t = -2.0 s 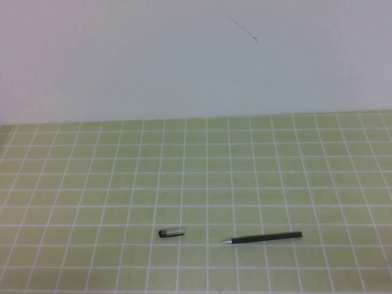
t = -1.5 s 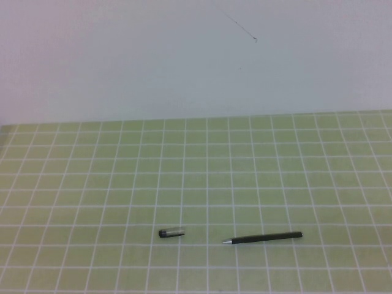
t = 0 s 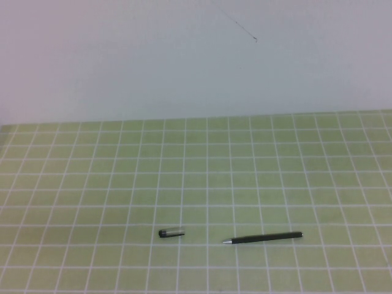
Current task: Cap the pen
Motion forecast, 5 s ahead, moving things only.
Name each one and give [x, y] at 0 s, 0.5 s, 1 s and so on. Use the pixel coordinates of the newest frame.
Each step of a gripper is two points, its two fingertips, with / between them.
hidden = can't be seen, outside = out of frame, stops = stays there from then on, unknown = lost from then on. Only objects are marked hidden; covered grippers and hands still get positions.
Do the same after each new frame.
black pen: [262, 238] [262, 238] [262, 238] [262, 238] [262, 239] [263, 240] [269, 233] [253, 232] [281, 211] [318, 181] [352, 162]
robot's left gripper: outside outside outside outside outside outside outside [48, 224]/[48, 224] [124, 212]/[126, 214] [144, 170]/[151, 196] [156, 205]/[159, 225]
robot's right gripper: outside [337, 204]/[337, 204] [302, 225]/[301, 216] [295, 252]/[293, 232] [295, 251]/[292, 231] [298, 252]/[296, 243] [303, 239]/[303, 236] [288, 251]/[288, 248] [313, 240]/[315, 237] [357, 208]/[358, 205] [391, 197]/outside

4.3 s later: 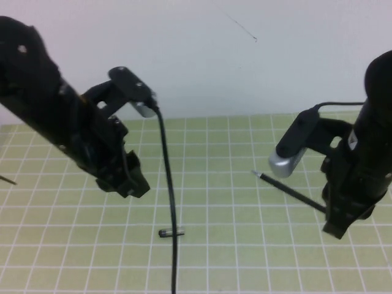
black pen: [295, 194] [352, 162] [354, 162] [352, 162] [350, 162] [339, 173] [312, 199] [271, 260] [221, 293] hidden hidden
clear and black pen cap: [171, 232] [171, 232] hidden hidden hidden hidden [108, 190] [105, 221] [110, 251] [127, 273] [139, 291]
robot's left gripper: [138, 171]/[149, 192] [148, 199]/[152, 220] [174, 216]/[174, 238] [170, 222]/[170, 241] [170, 238]/[170, 238] [160, 203]/[160, 203] [126, 176]/[126, 176] [99, 229]/[99, 229] [114, 256]/[114, 256] [126, 254]/[126, 254] [143, 287]/[143, 287]
robot's right gripper: [332, 221]/[334, 217] [386, 198]/[388, 196] [391, 197]/outside [386, 198]/[388, 196] [384, 199]/[387, 196] [377, 200]/[379, 198] [341, 211]/[344, 209] outside outside outside outside

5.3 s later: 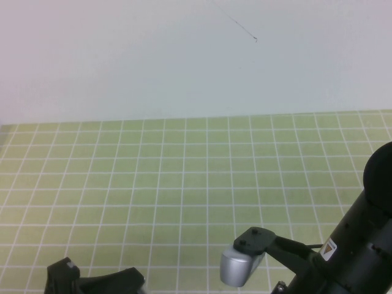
black pen: hidden hidden hidden hidden hidden hidden hidden hidden [176, 279] [212, 224] [232, 194]
clear and black pen cap: [140, 291] hidden hidden hidden [131, 292] [131, 289] hidden hidden [143, 251] [195, 197] [226, 169]
robot's left gripper: [143, 288]/[143, 288] [145, 287]/[145, 287] [140, 291]/[140, 291] [131, 289]/[131, 289] [134, 287]/[134, 287] [134, 288]/[134, 288] [136, 291]/[136, 291] outside [132, 289]/outside outside [108, 274]/[108, 274]
robot's right gripper: outside outside outside outside outside outside outside outside outside [237, 221]/[240, 221] [237, 225]/[243, 226]

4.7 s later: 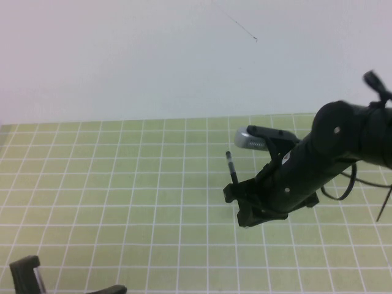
black pen: [236, 187] [229, 199] [224, 208] stops
clear and black pen cap: [230, 162] [223, 174] [218, 184] stops
robot's left gripper: [124, 292]/[124, 292] [104, 262]/[104, 262] [99, 255]/[99, 255] [111, 260]/[111, 260] [113, 262]/[113, 262] [113, 261]/[113, 261] outside outside outside outside outside
robot's right gripper: [241, 221]/[244, 221] [232, 227]/[250, 229] [256, 183]/[261, 182] [378, 116]/[378, 116] outside outside outside outside outside outside outside

